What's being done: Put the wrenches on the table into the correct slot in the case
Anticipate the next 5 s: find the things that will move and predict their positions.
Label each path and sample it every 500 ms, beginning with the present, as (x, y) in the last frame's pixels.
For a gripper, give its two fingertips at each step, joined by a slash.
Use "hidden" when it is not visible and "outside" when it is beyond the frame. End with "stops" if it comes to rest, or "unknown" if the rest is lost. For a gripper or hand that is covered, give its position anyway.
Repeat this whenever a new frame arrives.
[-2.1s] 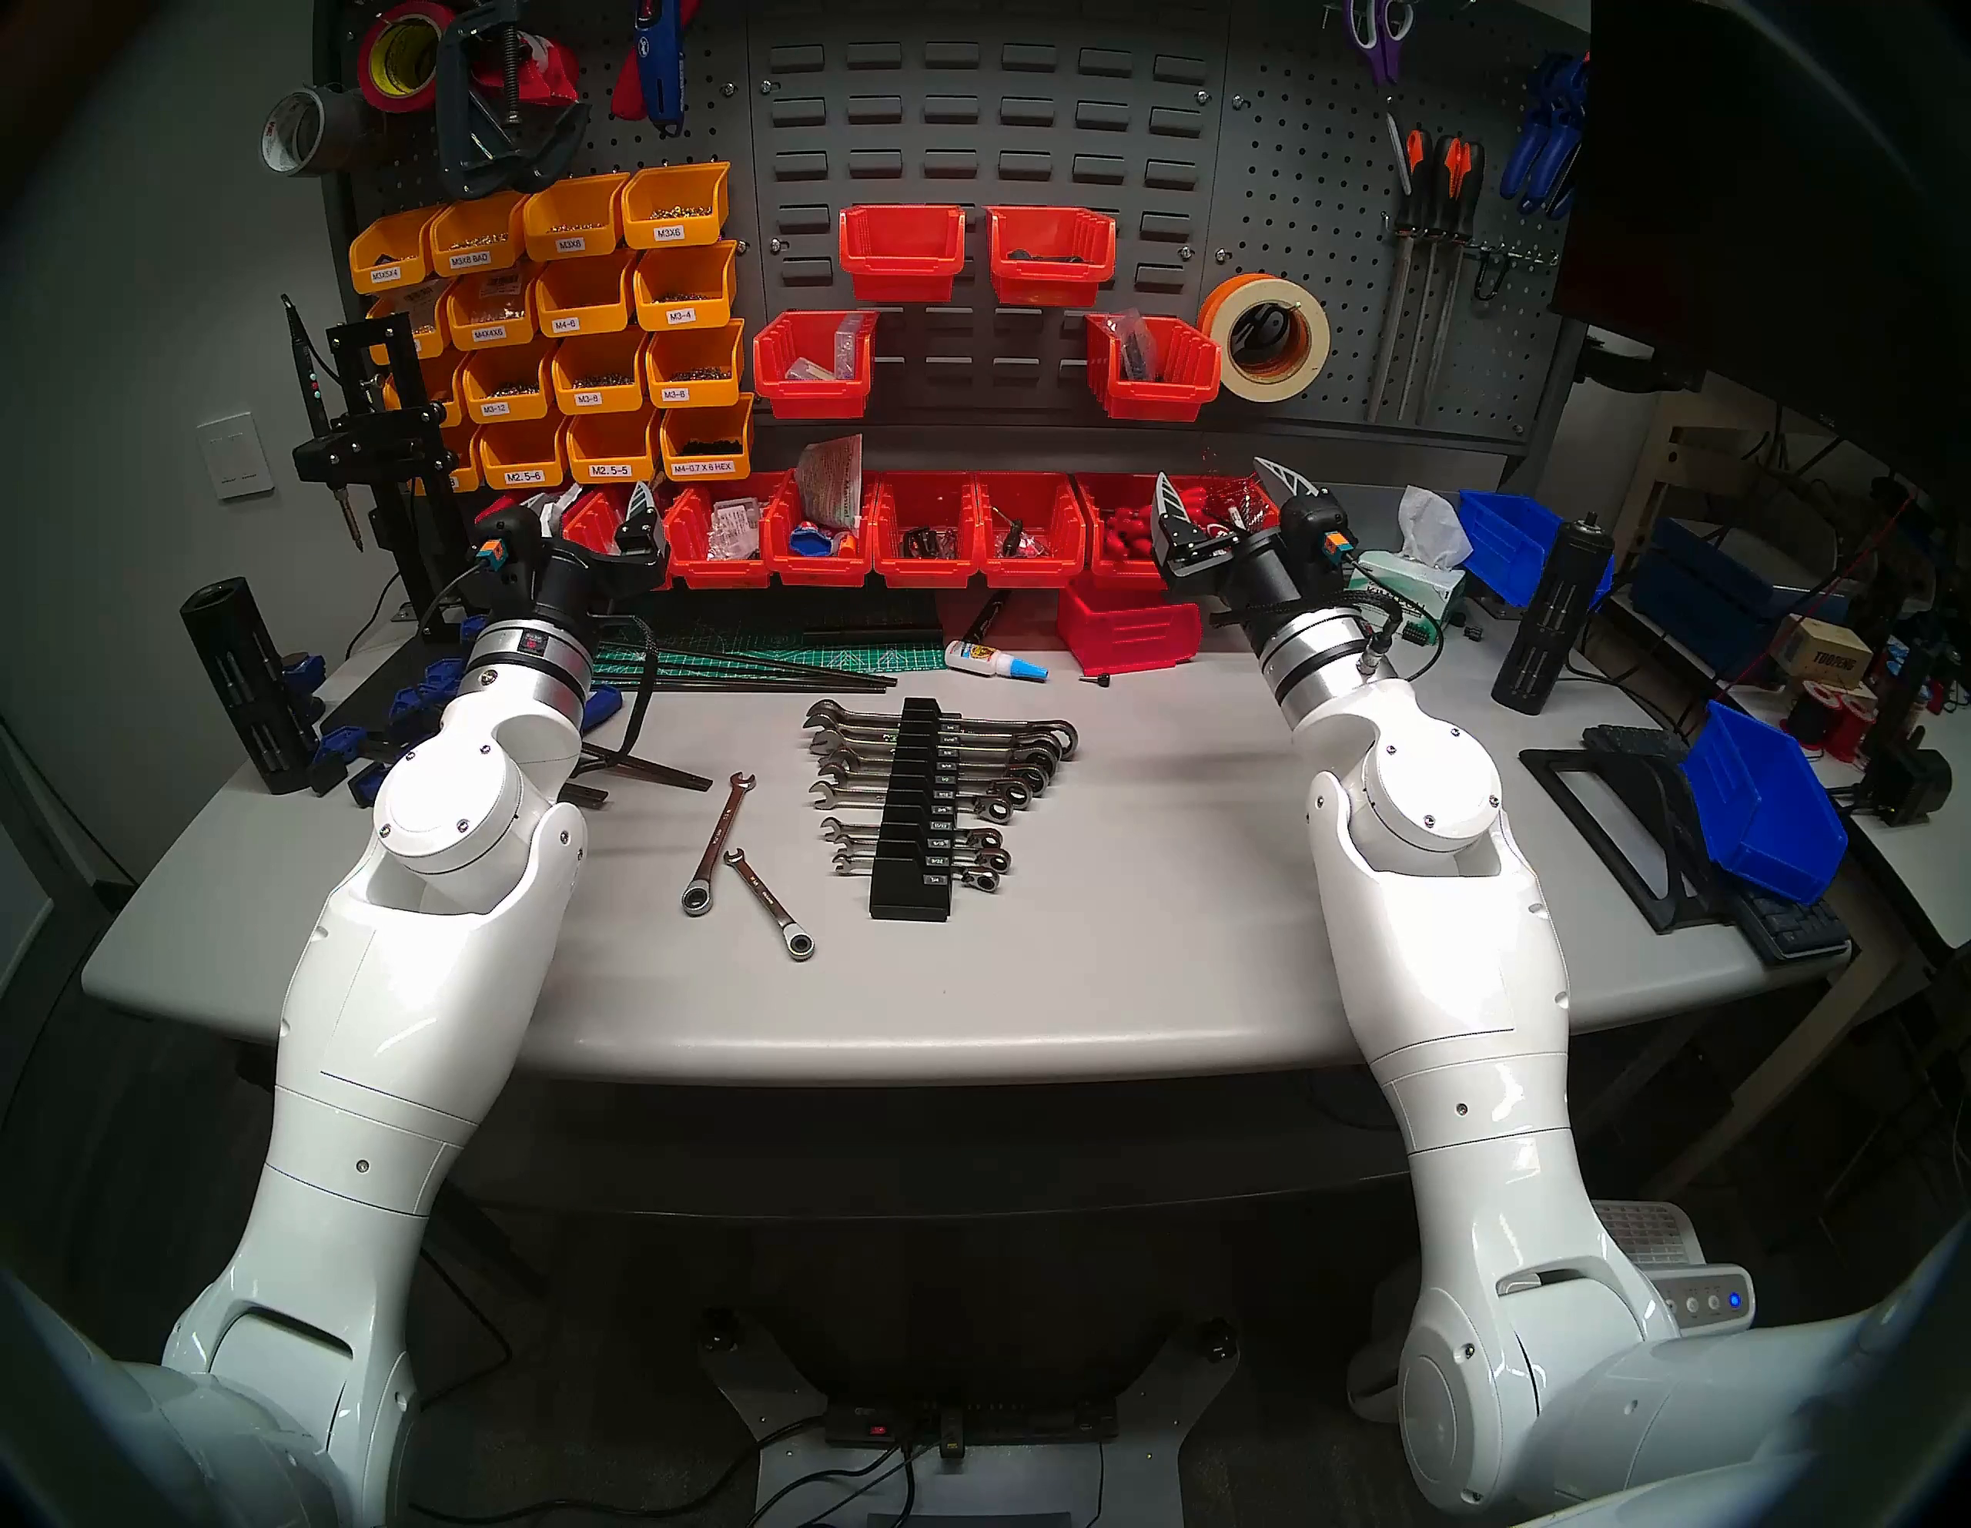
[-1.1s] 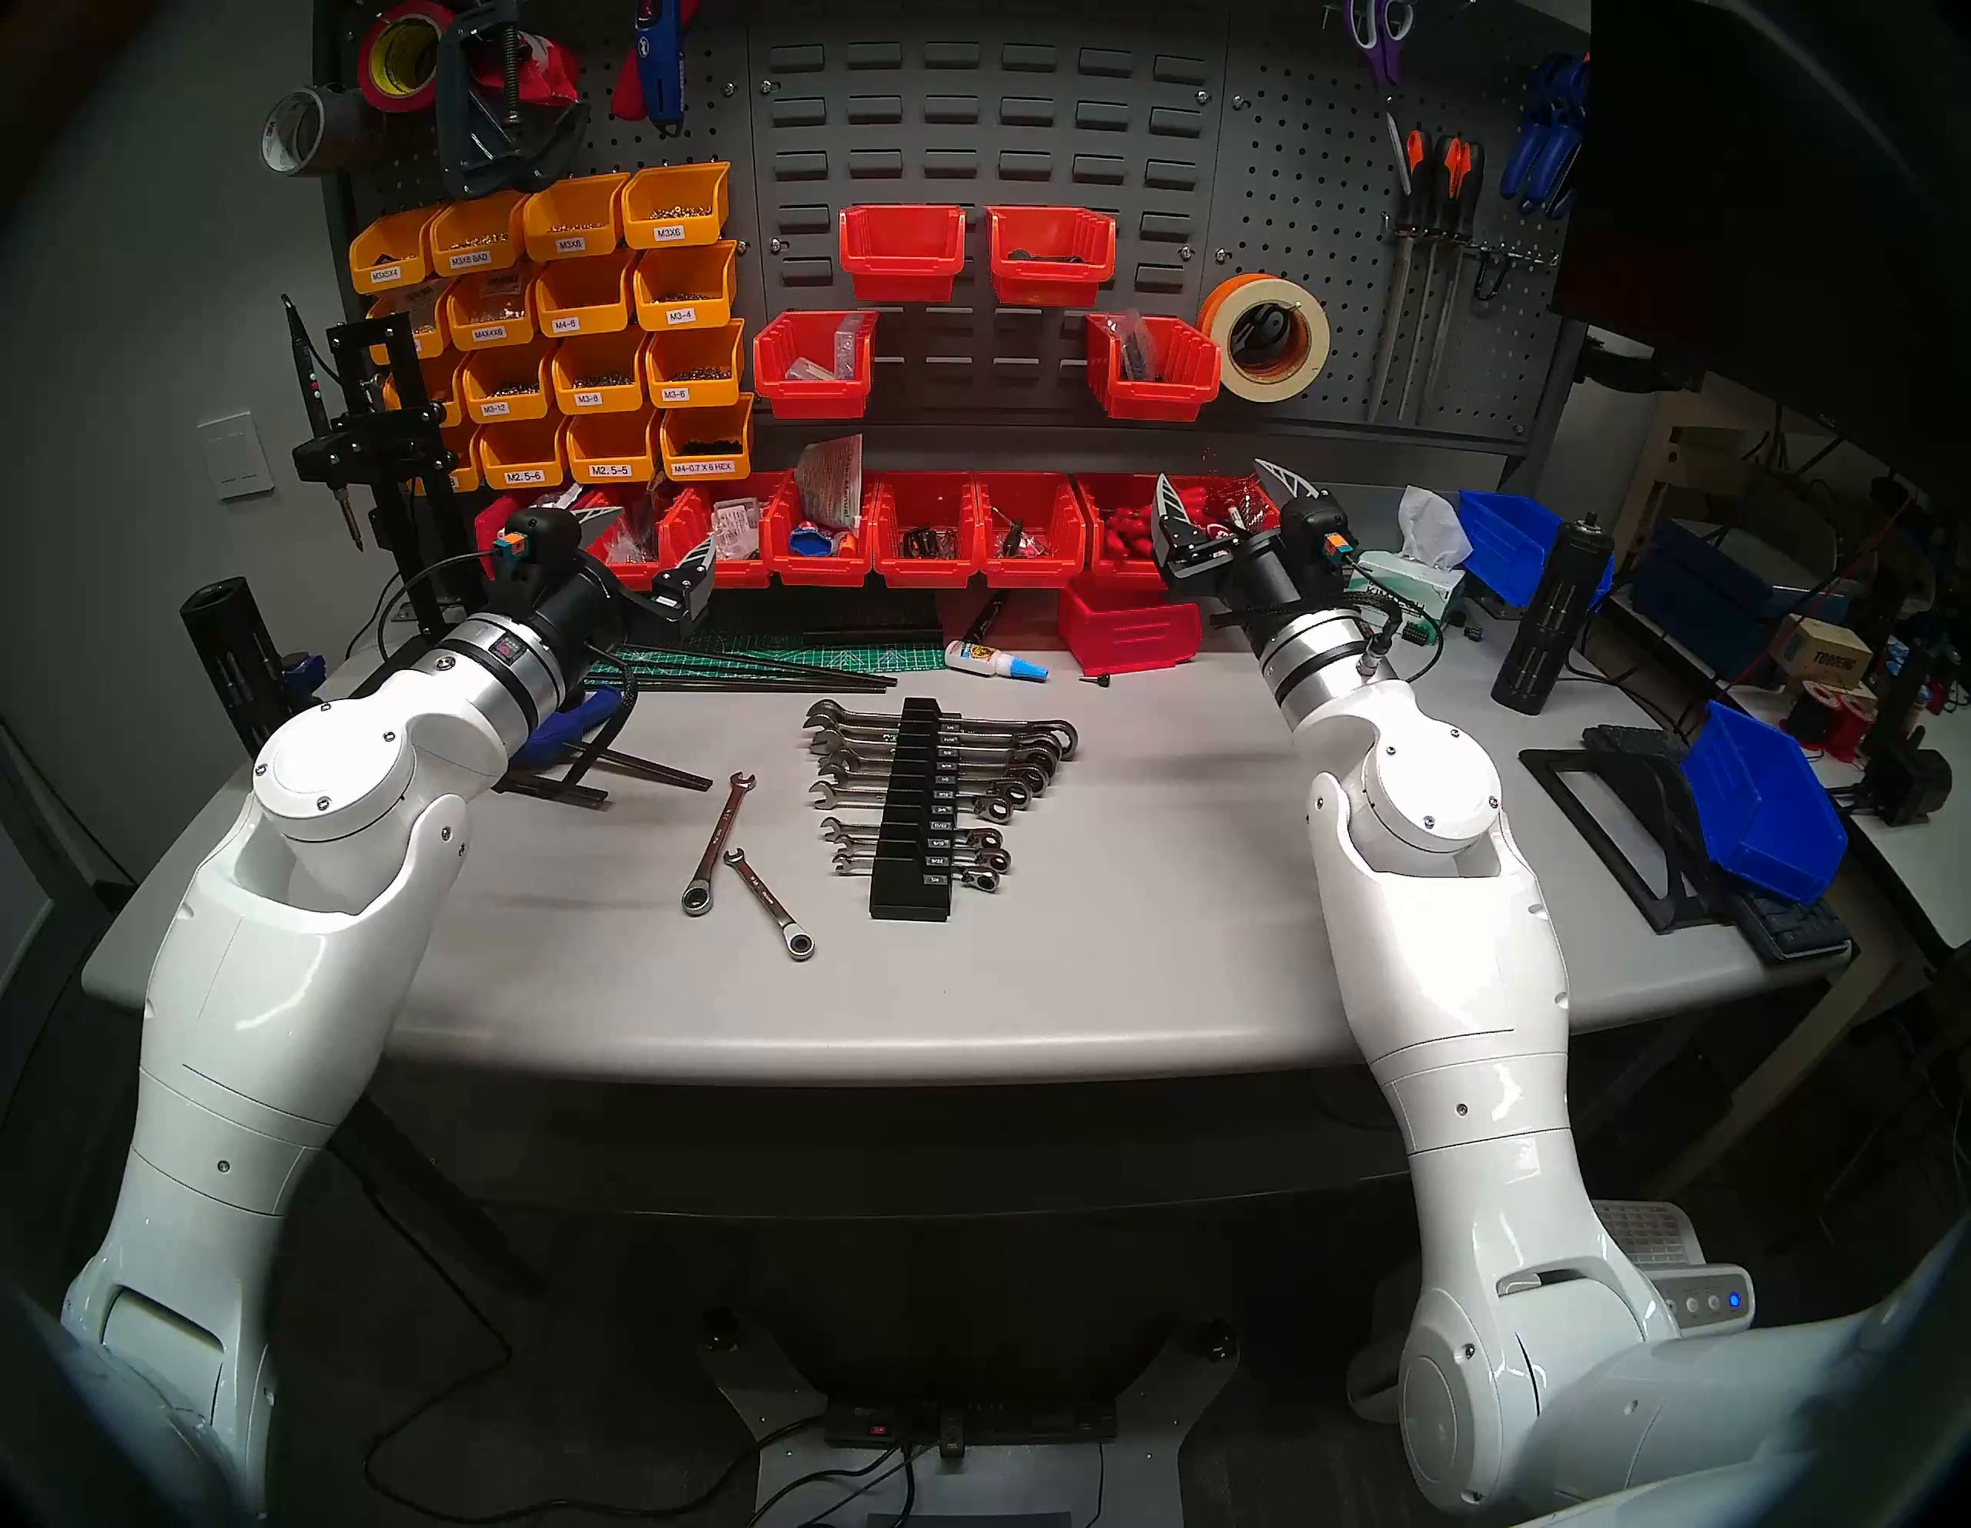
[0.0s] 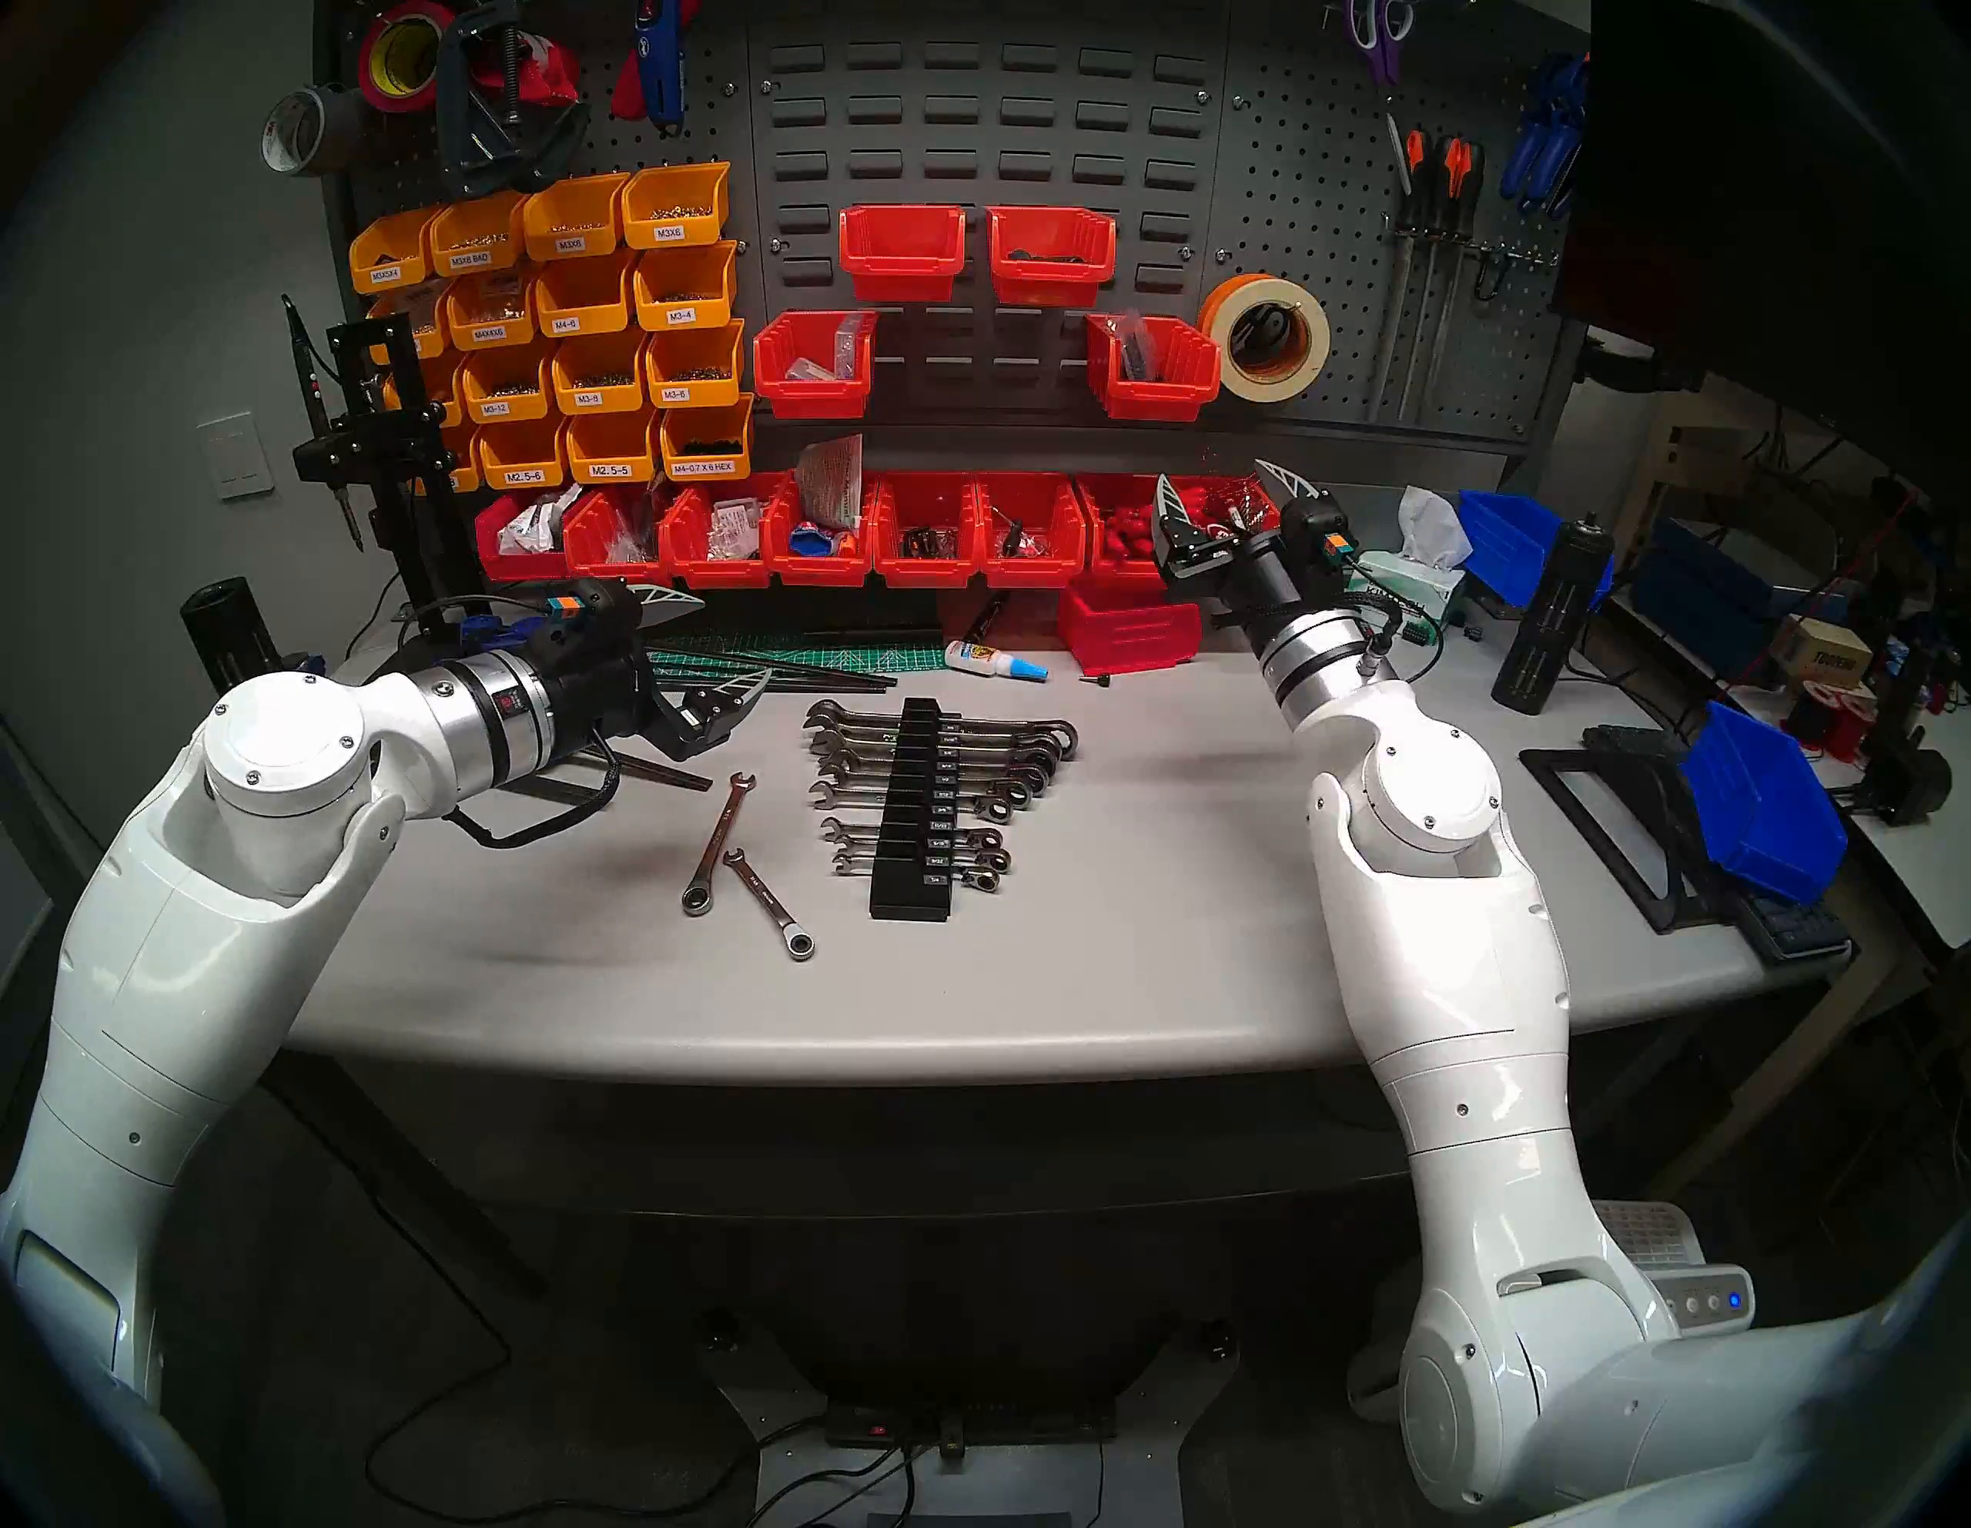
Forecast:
robot's left gripper: (663, 613)/(729, 684) (664, 617)/(728, 692) (662, 647)/(721, 726) (652, 708)/(706, 788) (662, 747)/(713, 828) (657, 732)/(715, 806) (661, 727)/(720, 800) (672, 765)/(723, 842) (652, 748)/(703, 822) (656, 761)/(700, 840) (643, 755)/(683, 838)

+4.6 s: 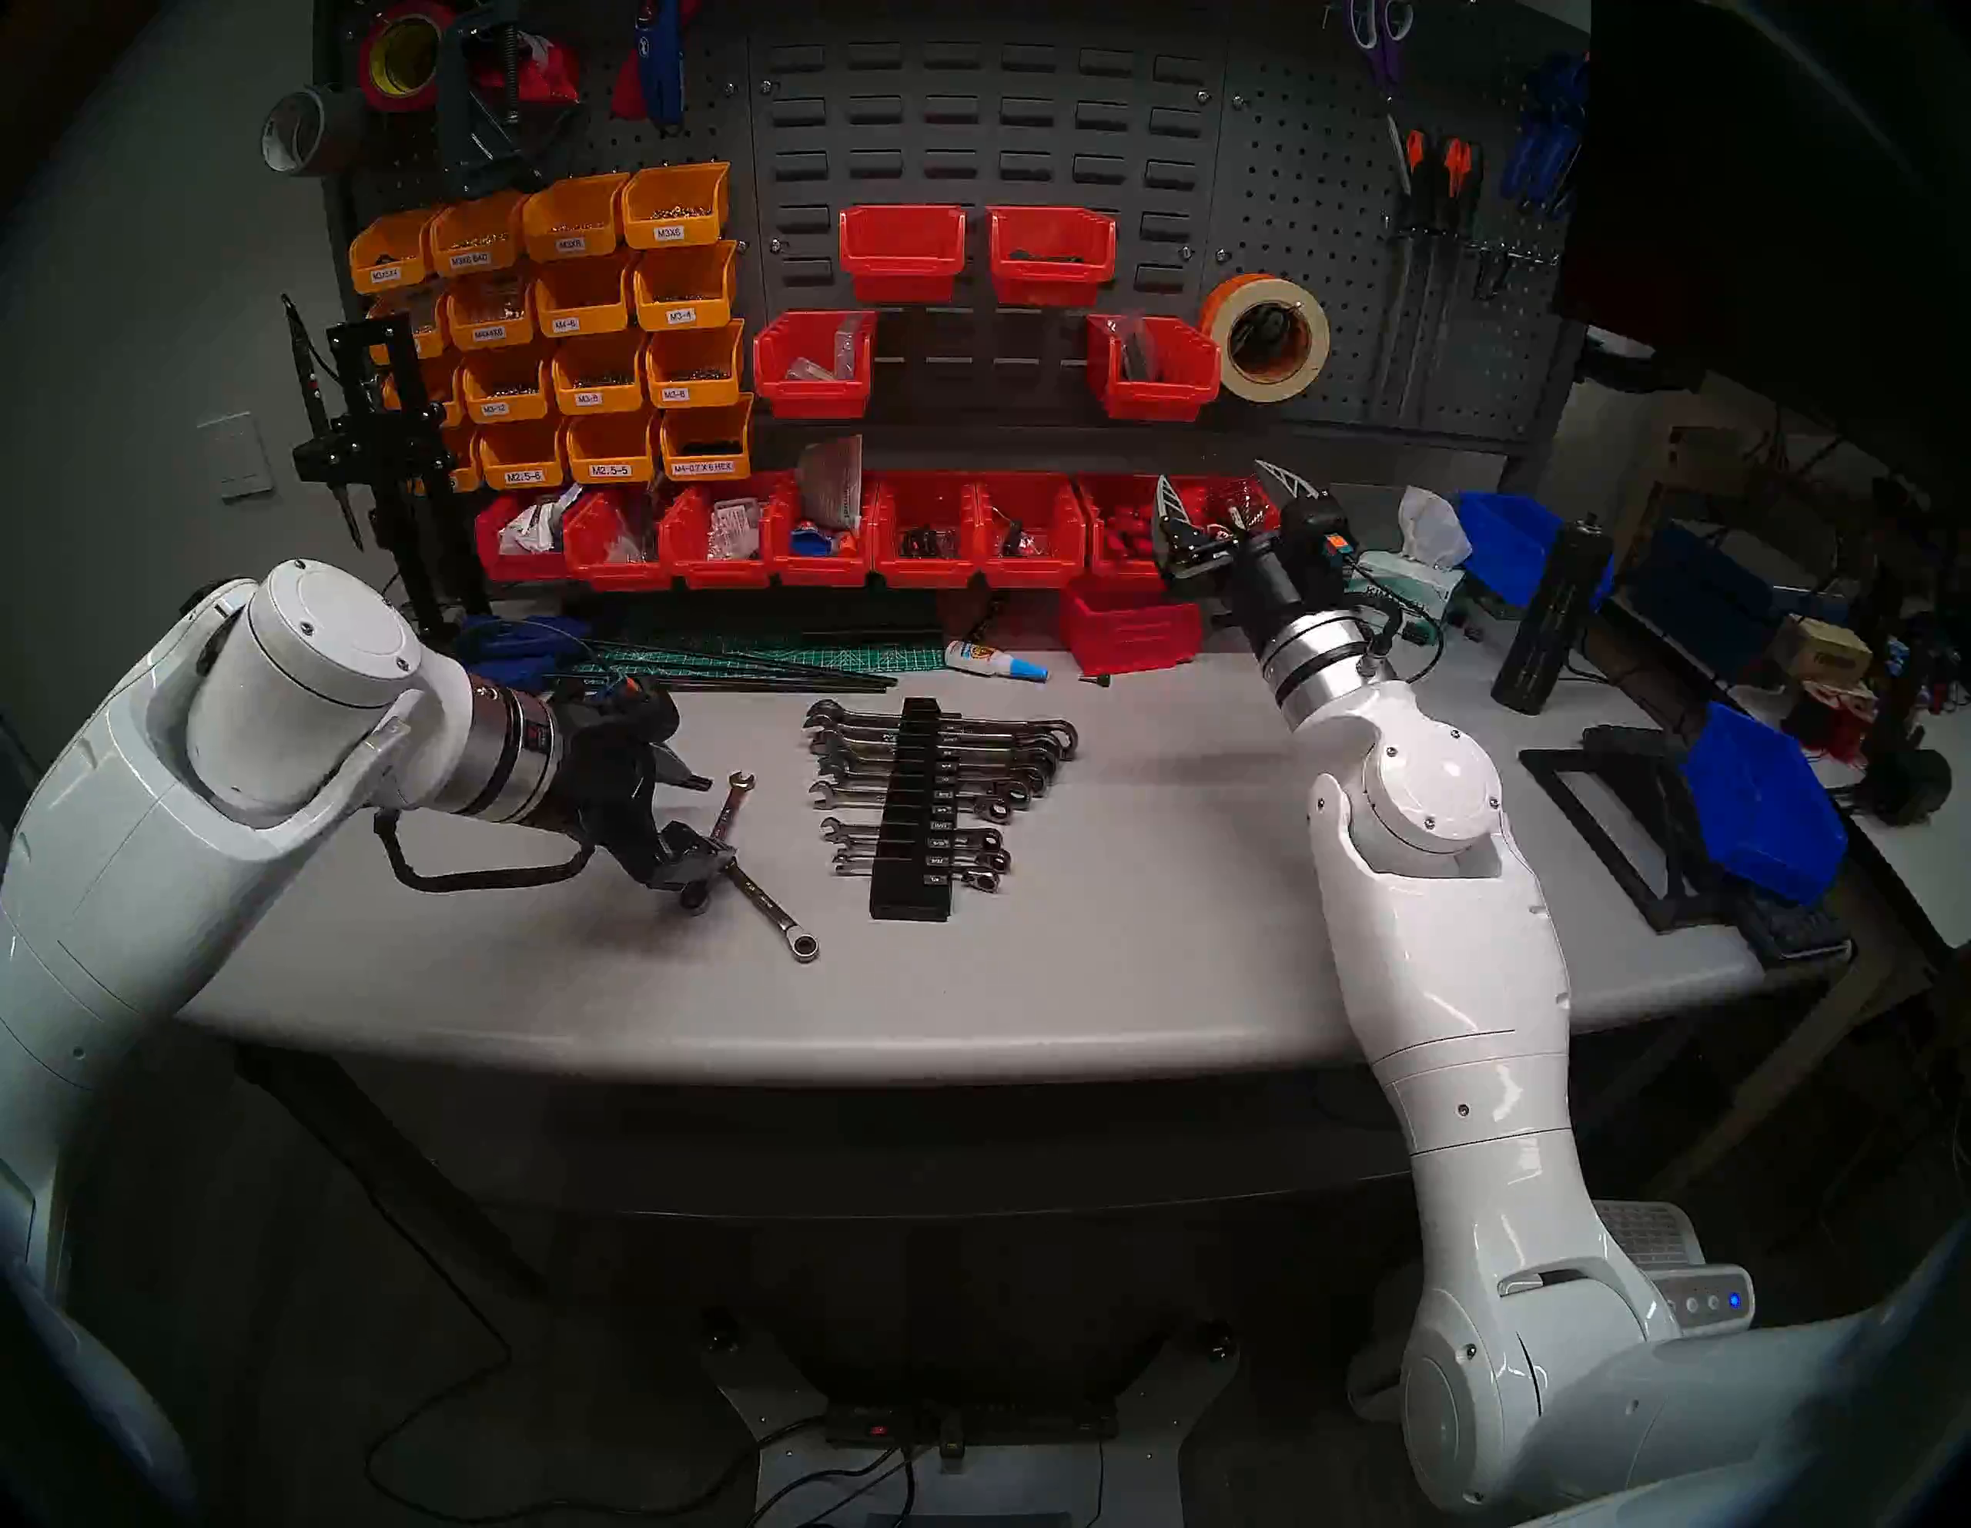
robot's left gripper: (656, 757)/(699, 837) (636, 757)/(674, 841) (600, 764)/(632, 851) (621, 761)/(654, 849) (645, 750)/(671, 845) (686, 743)/(700, 852) (716, 788)/(702, 906) (713, 778)/(686, 896) (730, 771)/(702, 885) stops

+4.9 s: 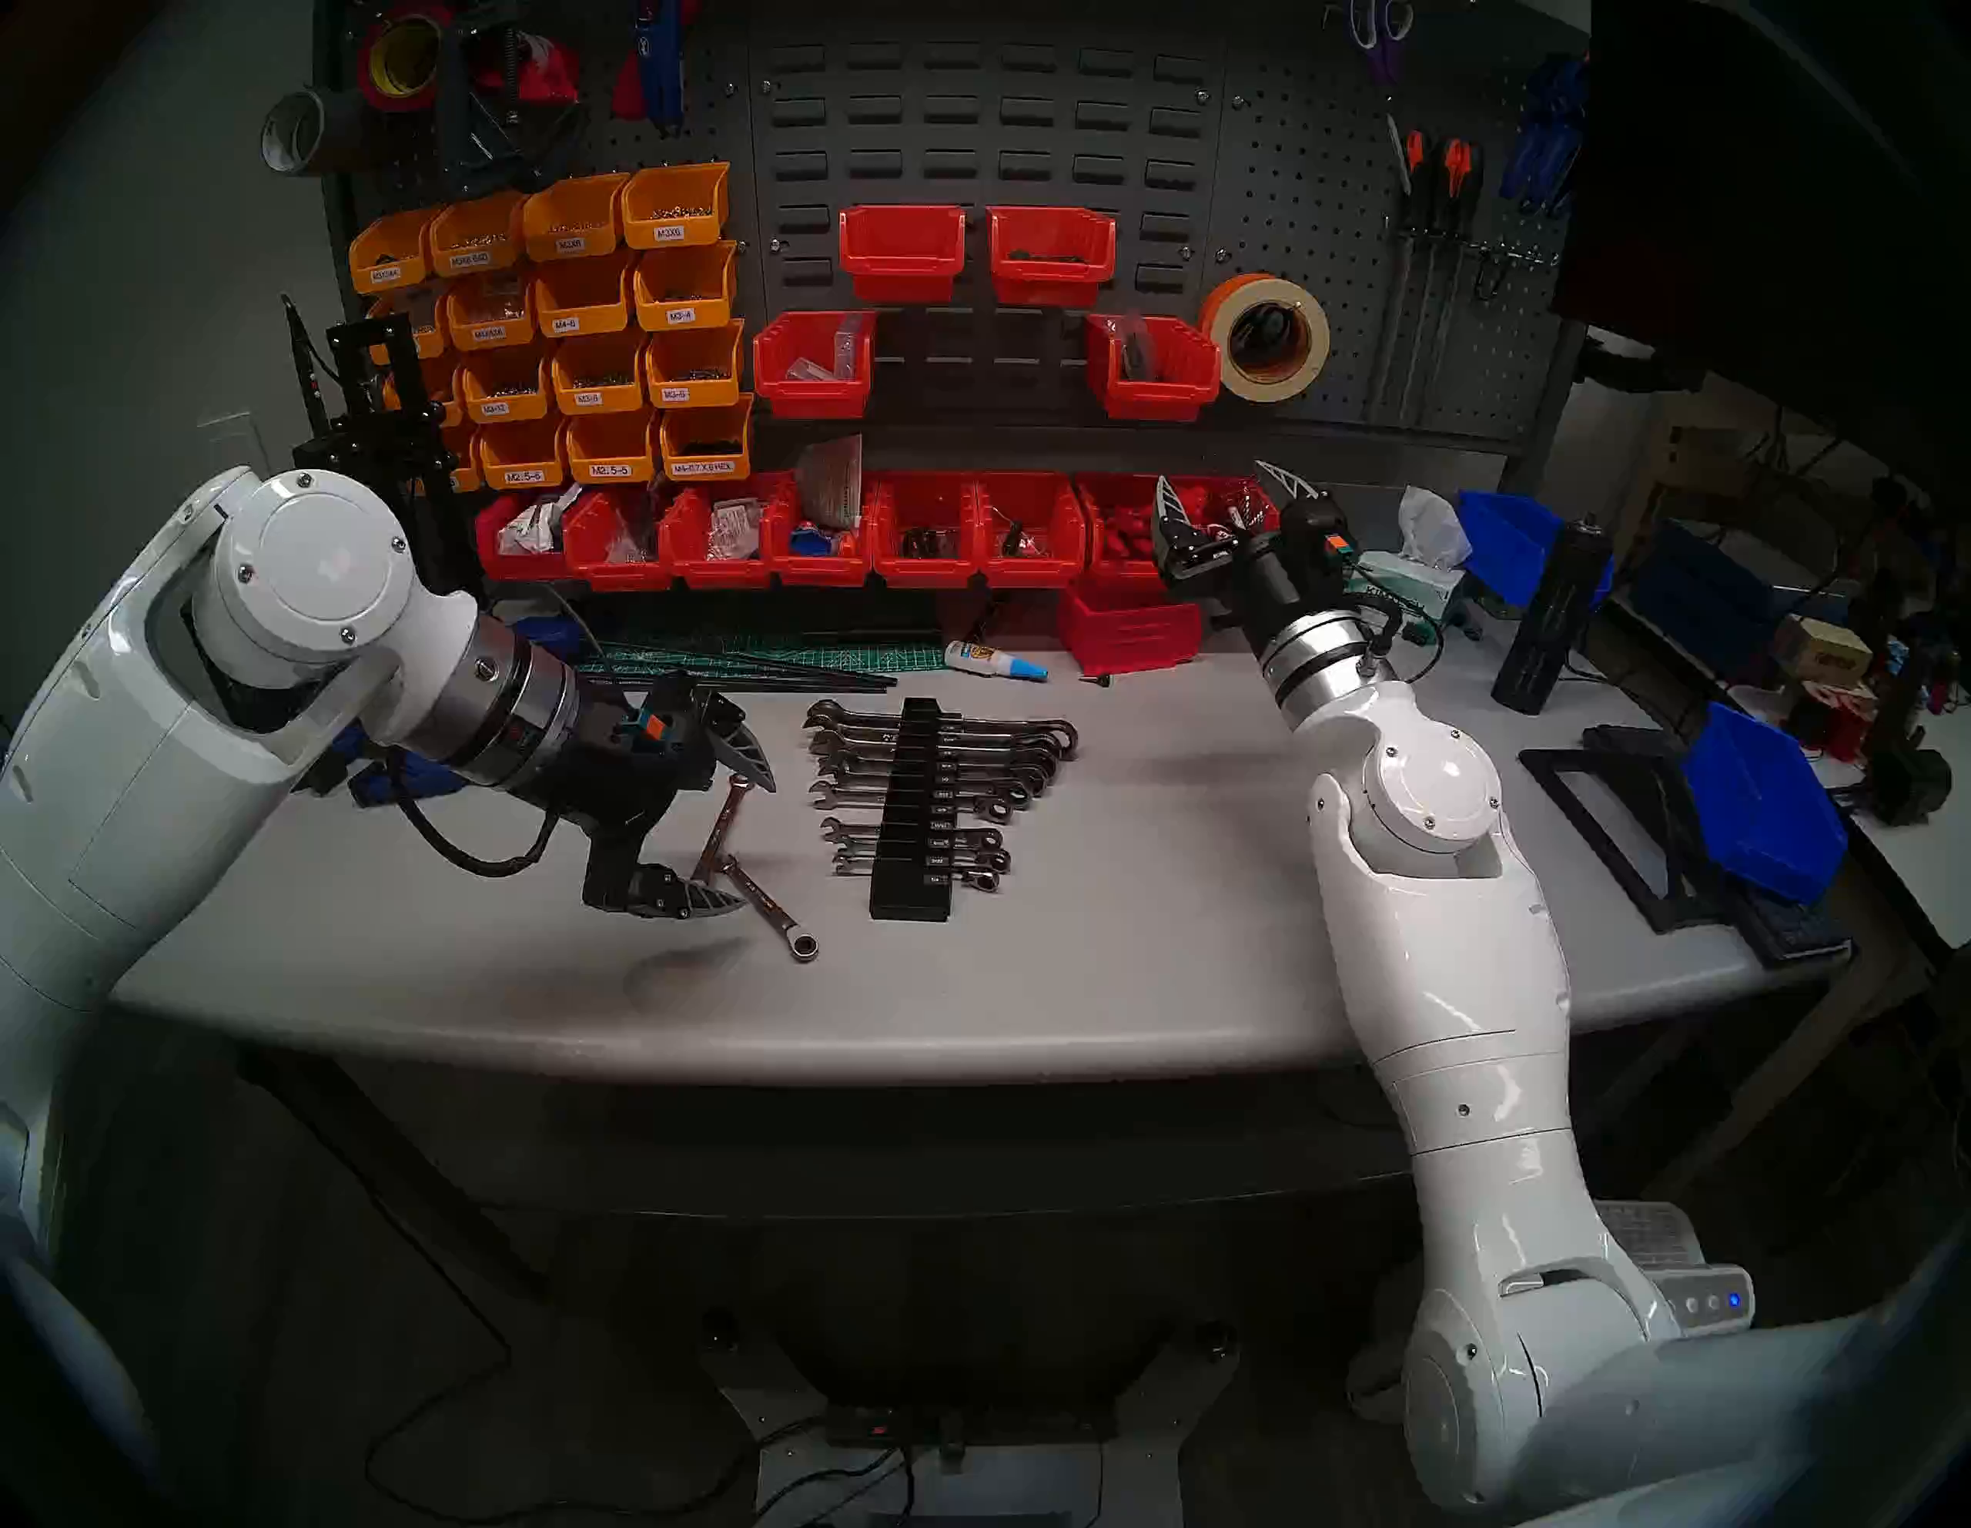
small silver ratchet wrench: (767, 906) (767, 906) (767, 906) (771, 905) (777, 904) (783, 903) (785, 906) (792, 890) (804, 847) (824, 822) (845, 820)
robot's left gripper: (735, 764)/(702, 877) (735, 778)/(701, 887) (738, 819)/(710, 895) (737, 828)/(706, 904) (741, 851)/(723, 892) (745, 855)/(731, 888) (740, 867)/(733, 882) (742, 857)/(740, 860) (751, 817)/(751, 821) (766, 793)/(765, 797) (777, 796)/(777, 800)

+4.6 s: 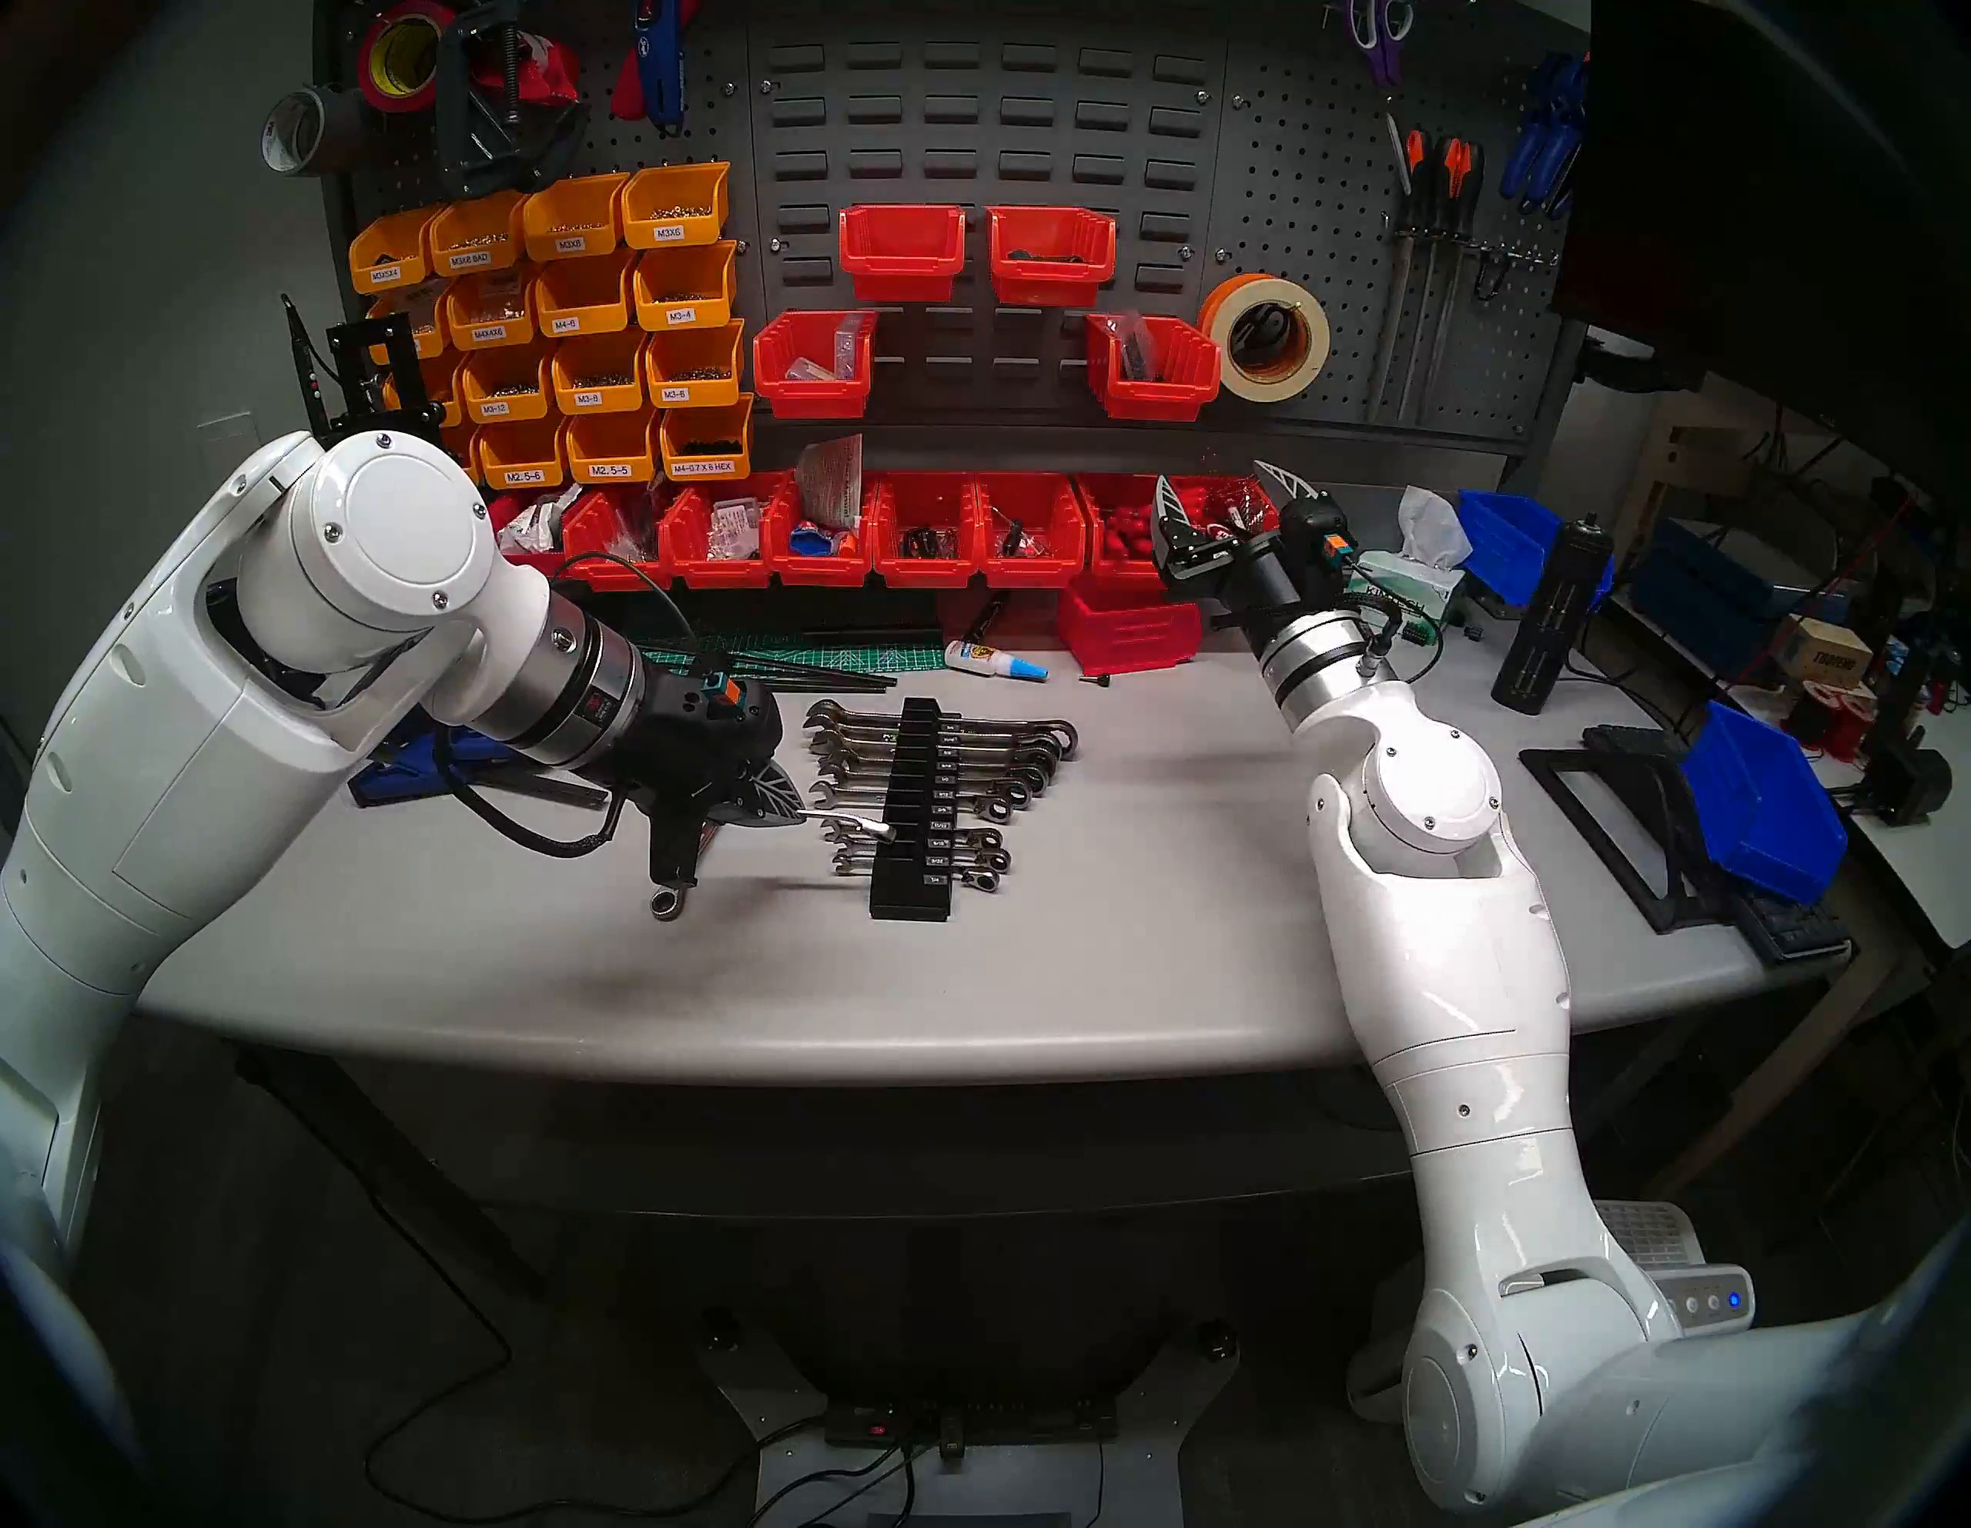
small silver ratchet wrench: (828, 816) (850, 821) (871, 826) (894, 831) (919, 837) (928, 839) stops
robot's left gripper: (768, 791)/(767, 795) (781, 798)/(781, 802) (808, 808)/(807, 812) (840, 809)/(840, 813) (863, 818)/(863, 822) (874, 829)/(874, 833) stops

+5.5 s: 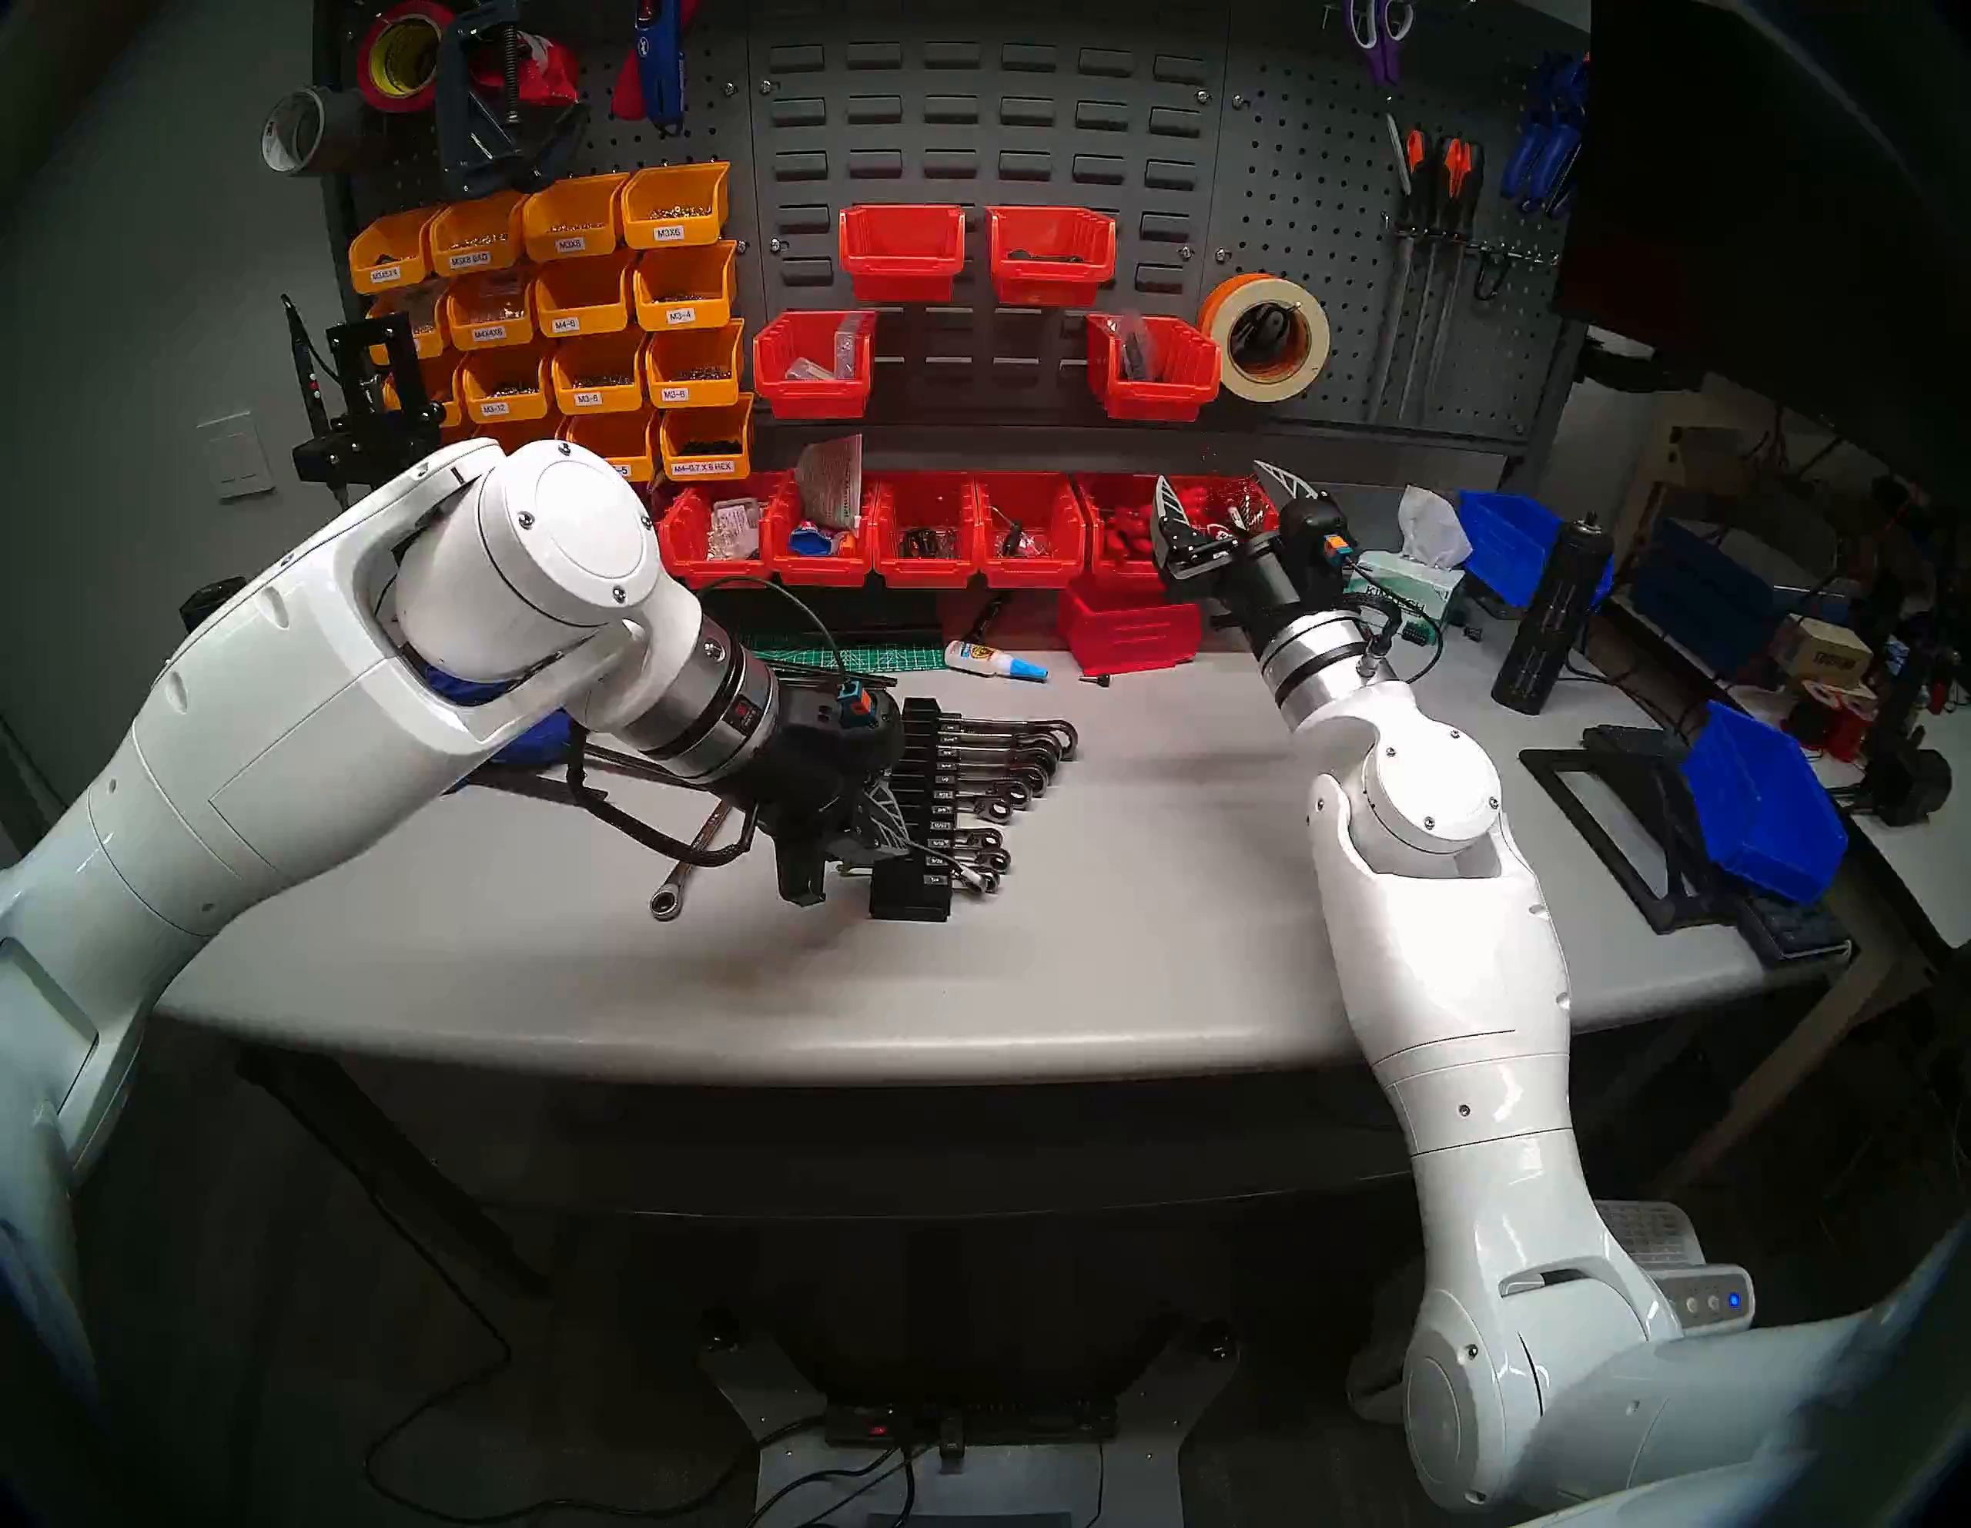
robot's left gripper: (878, 812)/(877, 832) (883, 806)/(881, 832) (873, 804)/(871, 831) (867, 805)/(866, 826) (863, 810)/(861, 838) (857, 760)/(848, 855) (796, 710)/(790, 813) (720, 707)/(716, 805) (716, 711)/(717, 796) (730, 756)/(730, 760) (748, 756)/(748, 760)

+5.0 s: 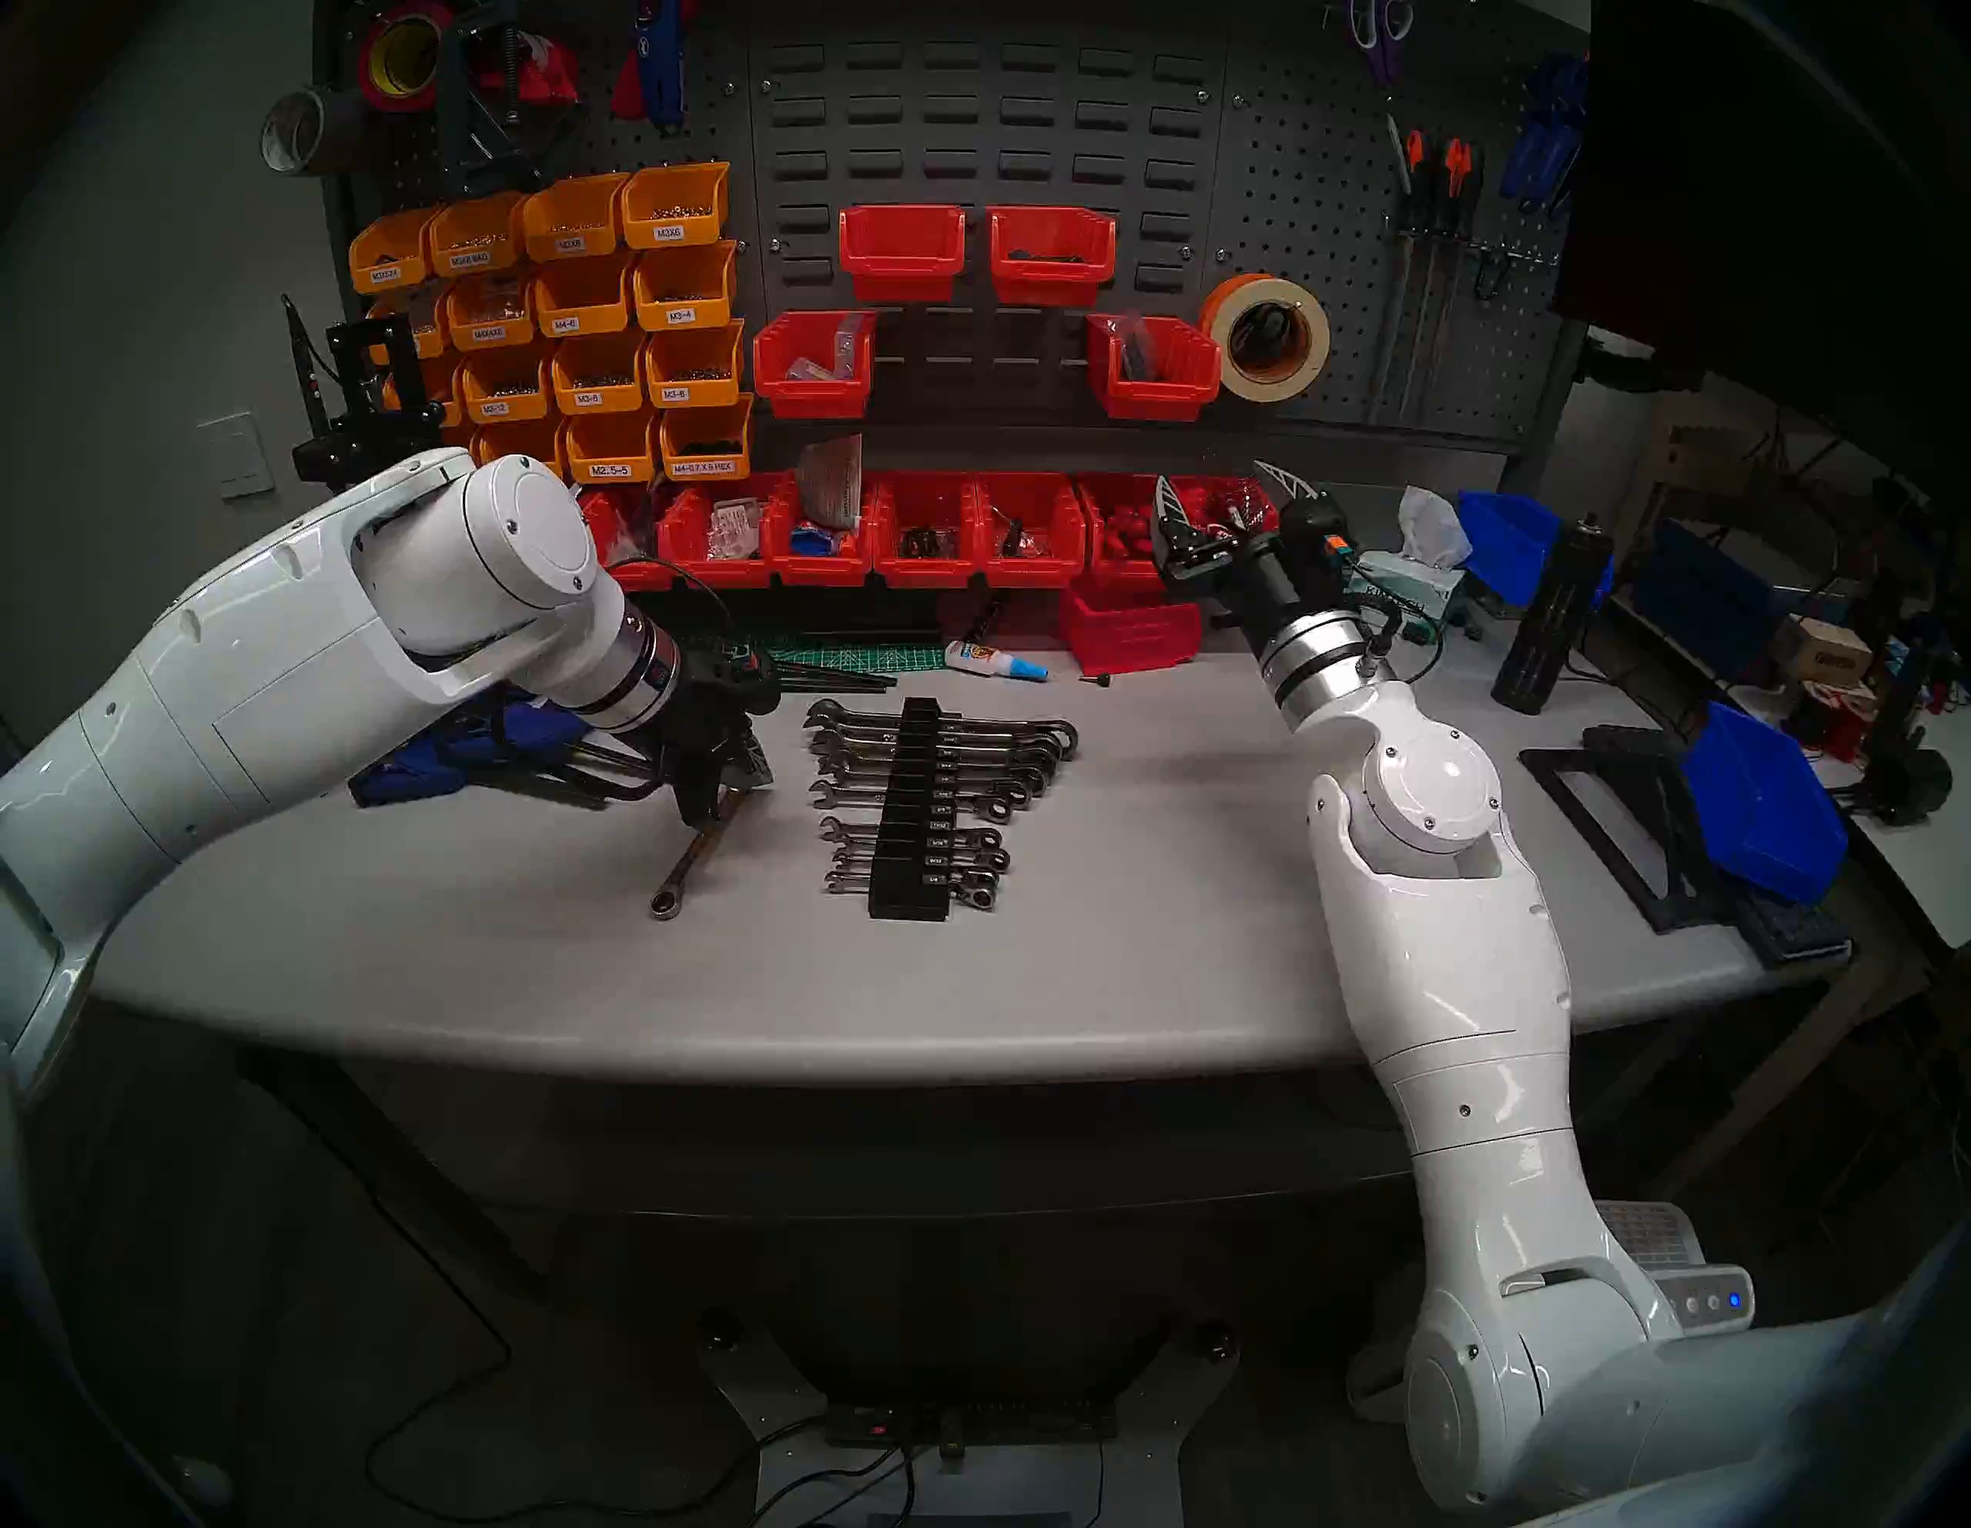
longer silver ratchet wrench: (702, 847) (702, 847) (702, 847) (702, 847) (702, 847) (702, 847) (702, 847) (709, 848) (721, 850) (742, 850) (767, 847)
robot's left gripper: (748, 756)/(748, 760) (761, 752)/(762, 755) (682, 752)/(682, 755) (599, 784)/(599, 788) (588, 847)/(587, 850) (591, 848)/(591, 851) (617, 855)/(617, 858) (644, 860)/(644, 864) (666, 867)/(665, 871) (702, 872)/(702, 876) (743, 879)/(743, 883)

